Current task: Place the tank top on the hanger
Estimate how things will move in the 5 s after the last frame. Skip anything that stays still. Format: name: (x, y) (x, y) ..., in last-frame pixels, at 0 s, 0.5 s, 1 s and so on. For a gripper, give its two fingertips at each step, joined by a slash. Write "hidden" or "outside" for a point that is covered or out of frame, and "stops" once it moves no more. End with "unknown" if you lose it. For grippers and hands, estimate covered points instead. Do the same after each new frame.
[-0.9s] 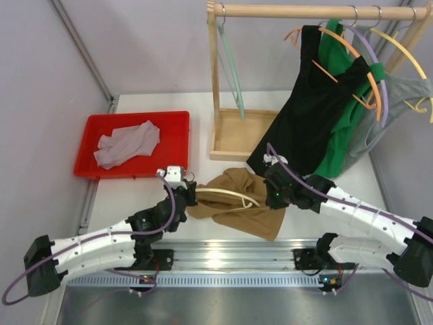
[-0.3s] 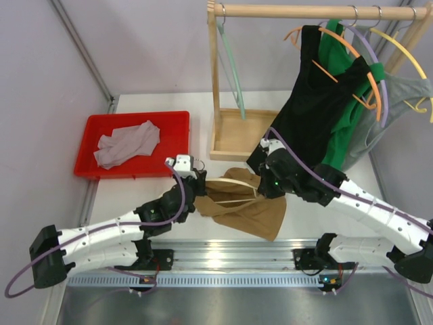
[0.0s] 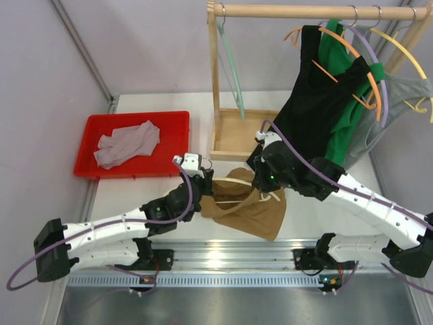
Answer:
brown tank top: (247, 204) (247, 204) (246, 204) (247, 205) (245, 204) (252, 198) (264, 181) (274, 153) (277, 131) (283, 122) (285, 116)
cream plastic hanger: (211, 189) (216, 190) (217, 190) (219, 190) (231, 186) (259, 177) (276, 151) (288, 112) (295, 82) (302, 67) (304, 57)
robot's left gripper: (211, 170)/(211, 170) (215, 170)/(216, 170) (218, 169)/(218, 169) (219, 169)/(219, 169) (224, 160)/(232, 163) (217, 154)/(228, 158) (207, 151)/(218, 155) (206, 152)/(217, 156) stops
robot's right gripper: (254, 183)/(254, 183) (246, 181)/(262, 177) (244, 189)/(258, 177) (244, 196)/(251, 189) (252, 193)/(254, 191) (275, 189)/(277, 188) (295, 162)/(297, 161) (299, 117)/(301, 117) (309, 89)/(311, 89) (317, 74)/(319, 74) (316, 64)/(319, 64)

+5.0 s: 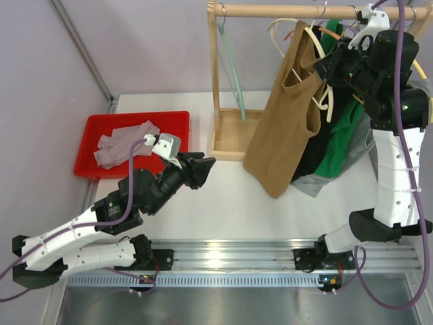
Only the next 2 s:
robot's left gripper: (204, 153)/(214, 158) (204, 153)/(214, 158) (204, 154)/(214, 158) (200, 158)/(210, 162) (202, 179)/(211, 181)
robot's right gripper: (316, 64)/(319, 64) (311, 70)/(313, 71) (312, 66)/(338, 67) (280, 129)/(302, 123) (264, 186)/(284, 181)

